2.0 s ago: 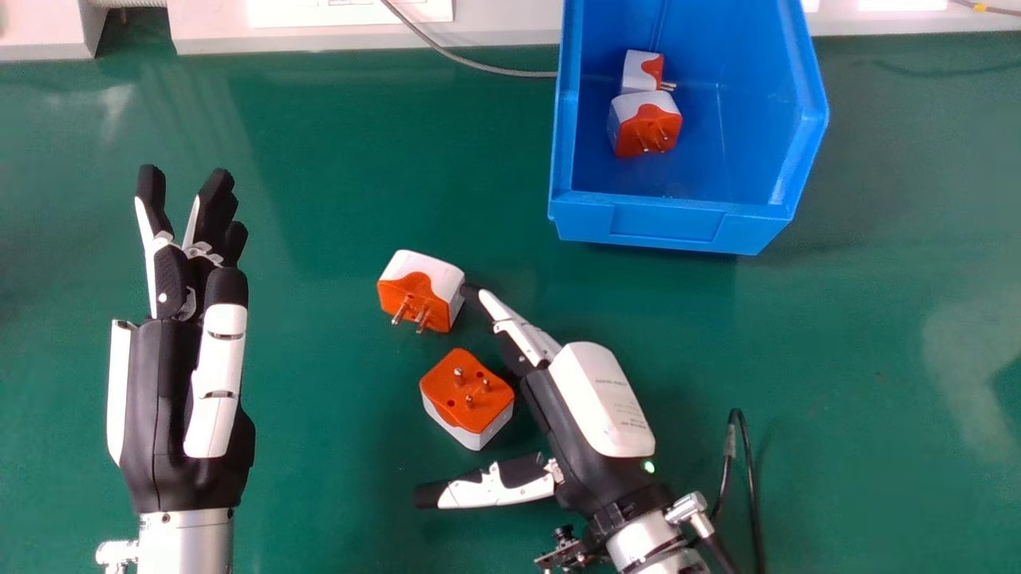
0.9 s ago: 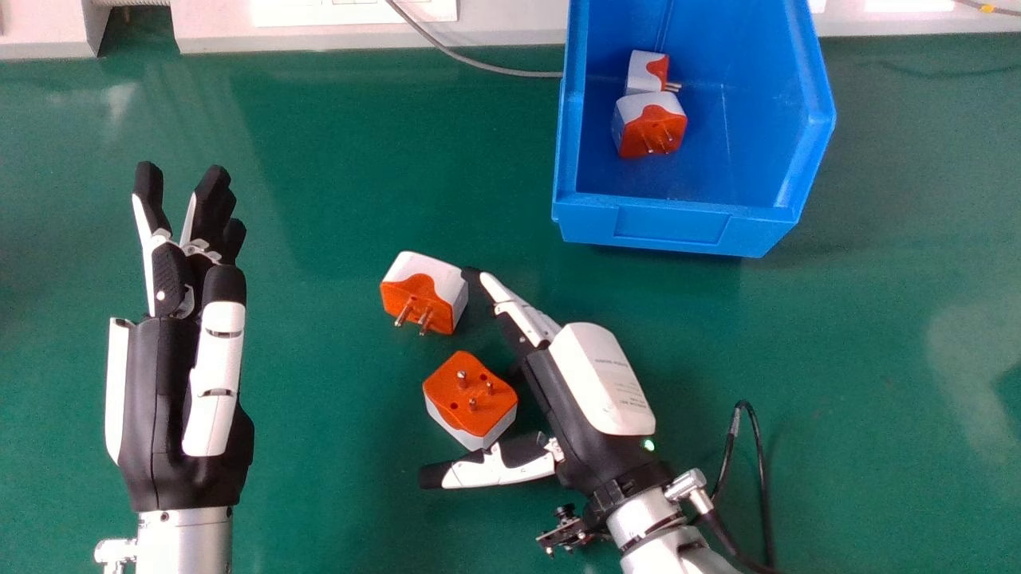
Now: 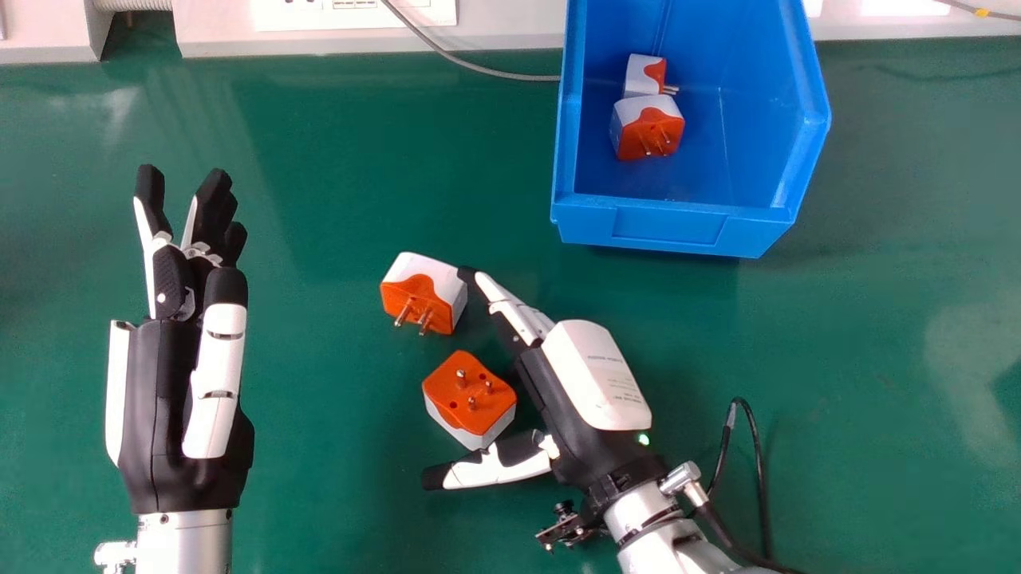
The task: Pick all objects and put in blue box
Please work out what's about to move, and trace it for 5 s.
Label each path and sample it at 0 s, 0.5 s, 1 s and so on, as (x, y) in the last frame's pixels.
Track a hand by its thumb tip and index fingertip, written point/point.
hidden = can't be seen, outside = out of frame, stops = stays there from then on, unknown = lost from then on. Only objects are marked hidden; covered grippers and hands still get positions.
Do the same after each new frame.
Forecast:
orange and white plug adapter: (471, 400) (476, 402) (481, 405) (497, 404) (538, 360) (574, 274) (624, 173) (649, 86) (673, 0) (683, 77) (688, 100)
right robot hand: (428, 478)/(463, 273) (439, 472)/(464, 311) (451, 465)/(465, 349) (472, 459)/(485, 360) (513, 408)/(539, 313) (545, 318)/(587, 218) (585, 212)/(636, 122) (604, 116)/(657, 61) (624, 21)/(678, 0) (632, 92)/(668, 3) (640, 113)/(673, 22)

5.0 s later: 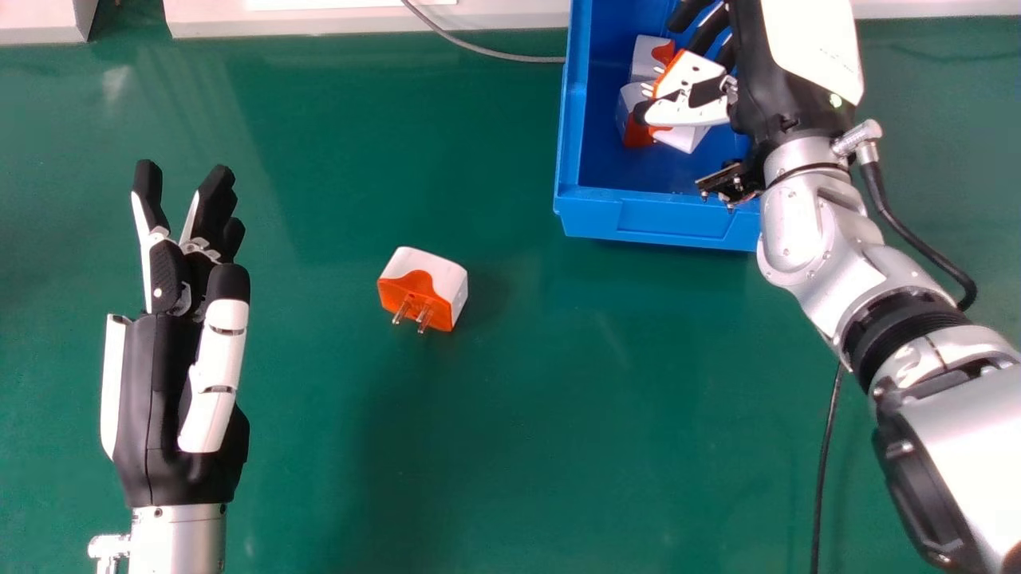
orange and white plug adapter: (688, 100) (655, 159) (640, 169) stops
left robot hand: (230, 269)/(147, 166) (232, 267)/(149, 161) (231, 263)/(148, 156) (217, 269)/(131, 162) (211, 271)/(119, 168) (219, 269)/(125, 169) (231, 270)/(140, 167) stops
right robot hand: (640, 113)/(673, 22) (626, 132)/(662, 14) (605, 137)/(651, 0) (556, 221)/(615, 31) (528, 387)/(556, 163) (471, 419)/(484, 187) (423, 385)/(431, 172) (410, 373)/(415, 166) (415, 382)/(423, 172) (415, 380)/(431, 166) (399, 365)/(426, 150)

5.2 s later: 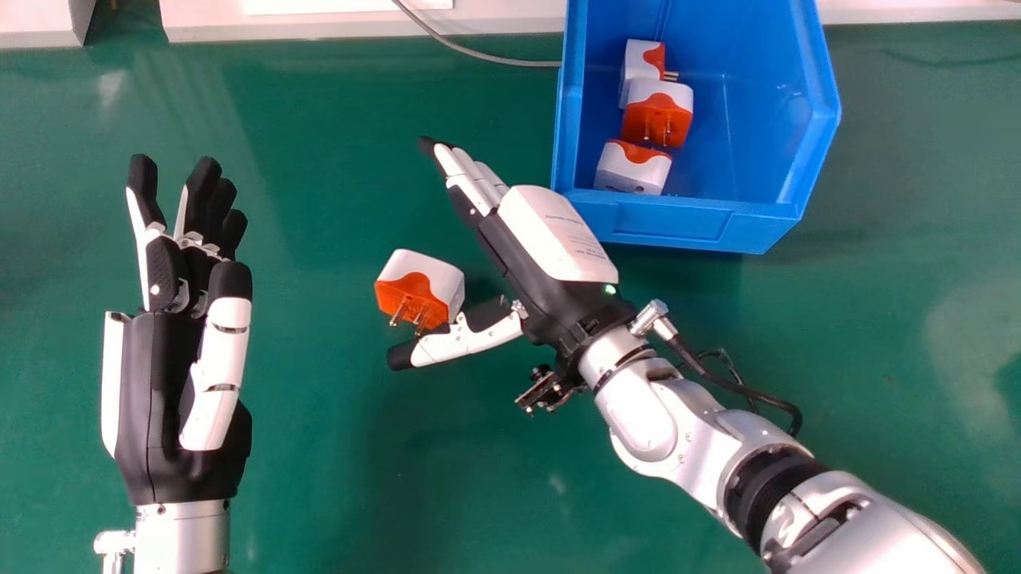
orange and white plug adapter: (421, 292) (421, 292) (421, 292) (421, 292) (421, 292) (421, 292) (427, 295) (433, 300) (437, 293) (466, 192) (567, 56)
right robot hand: (392, 359)/(424, 143) (389, 388)/(412, 179) (385, 418)/(400, 215) (382, 422)/(395, 220) (384, 417)/(394, 217) (391, 408)/(398, 212) (405, 391)/(407, 226) (421, 371)/(418, 245) (431, 348)/(425, 250) (449, 257)/(472, 139) (527, 112)/(580, 31)

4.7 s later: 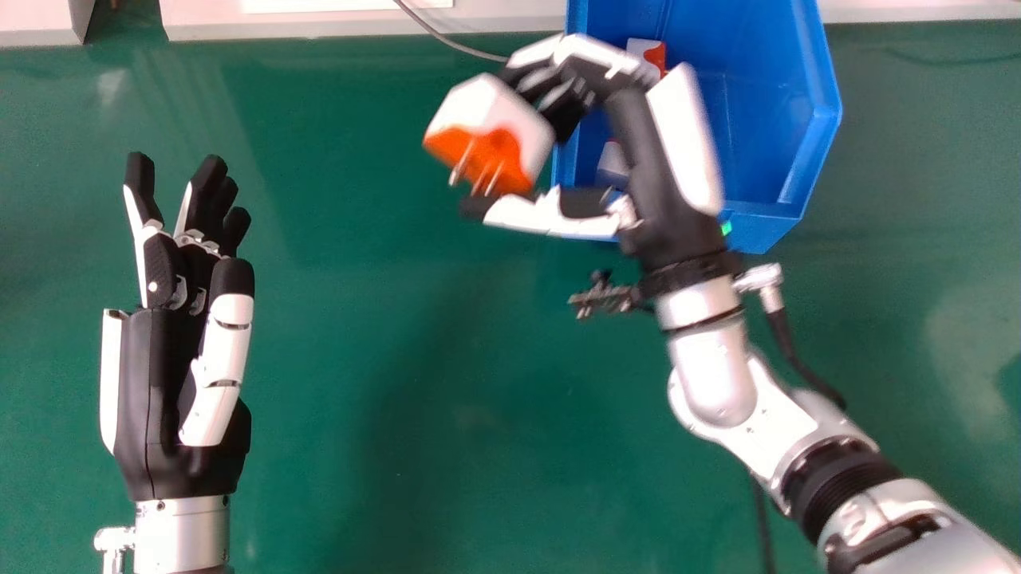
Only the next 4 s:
orange and white plug adapter: (488, 137) (619, 2) hidden hidden hidden (670, 37) (660, 52) (634, 88) (623, 113)
orange and white plug adapter: hidden (659, 113) (659, 113) (659, 113) (659, 113) (659, 113) (662, 112) (670, 111) (682, 110)
right robot hand: (466, 207)/(504, 78) (568, 48)/(630, 0) (629, 0)/(689, 0) (662, 7)/(715, 0) (652, 48)/(705, 0) (640, 93)/(696, 0) (628, 86)/(684, 0) (599, 67)/(653, 0) (589, 34)/(644, 0)

